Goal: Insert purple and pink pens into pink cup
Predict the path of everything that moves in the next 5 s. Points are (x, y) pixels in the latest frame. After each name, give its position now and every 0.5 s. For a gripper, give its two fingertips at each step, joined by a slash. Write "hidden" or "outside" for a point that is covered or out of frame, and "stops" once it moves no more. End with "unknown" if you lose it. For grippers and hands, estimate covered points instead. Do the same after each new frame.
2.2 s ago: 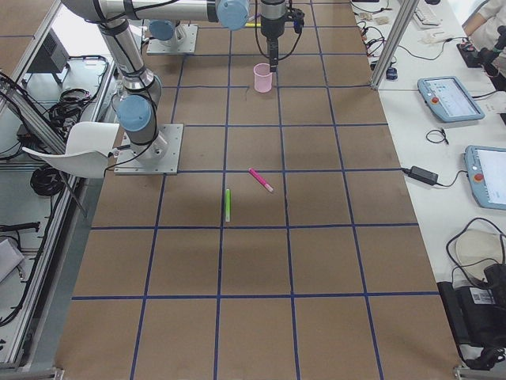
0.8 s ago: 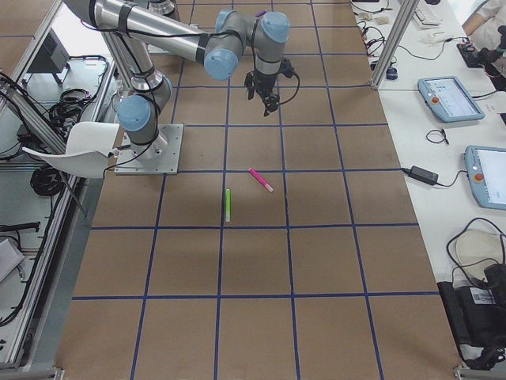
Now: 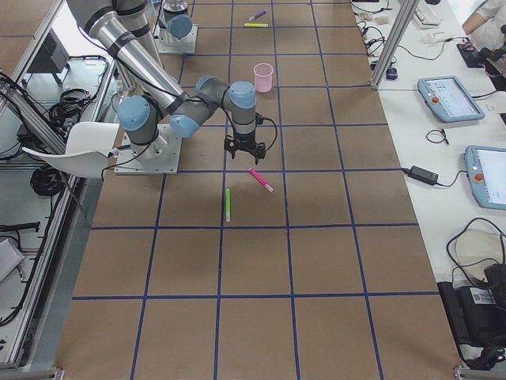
pink pen: (261, 180) (261, 180) (261, 180) (261, 180) (261, 180) (261, 180) (260, 181) (255, 183) (260, 168) (275, 131) (281, 80)
robot's left gripper: outside outside outside/(266, 4) (257, 2)/(264, 9) (257, 6)/(263, 12) (258, 9)/(261, 12) (259, 9)/(261, 10) outside outside outside outside
robot's right gripper: (235, 159)/(256, 164) (240, 166)/(259, 166) (241, 170)/(260, 168) (241, 170)/(260, 168) (243, 171)/(260, 169) (244, 171)/(259, 170) (245, 173)/(257, 172) (249, 173)/(253, 173) (254, 170)/(258, 170) (276, 133)/(280, 133) (286, 67)/(290, 68)

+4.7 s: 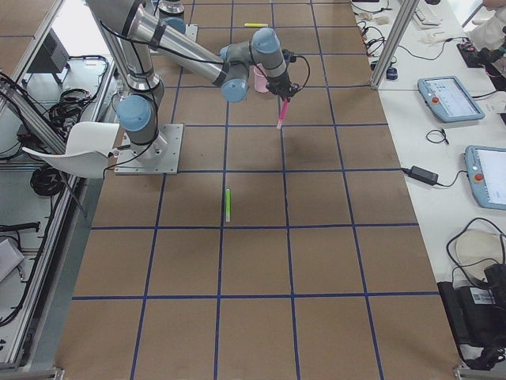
pink pen: (282, 113) (279, 52) (272, 51) (265, 56) (269, 61) (267, 64) (265, 68) (263, 72) stops
robot's left gripper: outside outside outside outside outside outside outside (294, 4)/(296, 5) (292, 17)/(294, 19) (288, 29)/(290, 30) (286, 40)/(287, 42)
robot's right gripper: (284, 103)/(288, 104) (288, 38)/(290, 40) (280, 25)/(282, 28) (275, 38)/(277, 41) (281, 42)/(283, 45) (280, 45)/(282, 48) (278, 46)/(281, 51) (284, 36)/(292, 51) (296, 42)/(303, 60) (282, 53)/(287, 71) (273, 50)/(278, 67)

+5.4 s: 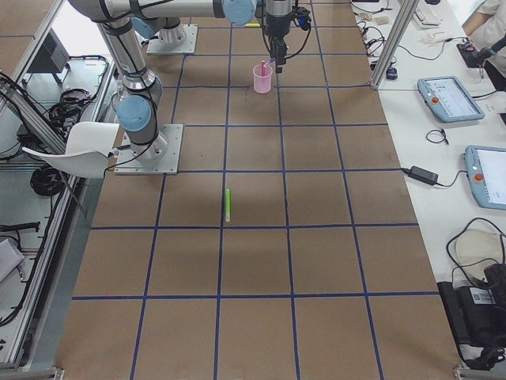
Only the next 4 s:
purple pen: (272, 60) (269, 65) (267, 70) (266, 75) stops
robot's left gripper: (282, 47)/(284, 49) (279, 52)/(280, 54) (276, 53)/(278, 55) (274, 53)/(278, 58) (274, 43)/(280, 55) (280, 22)/(283, 34) outside/(281, 8) outside outside

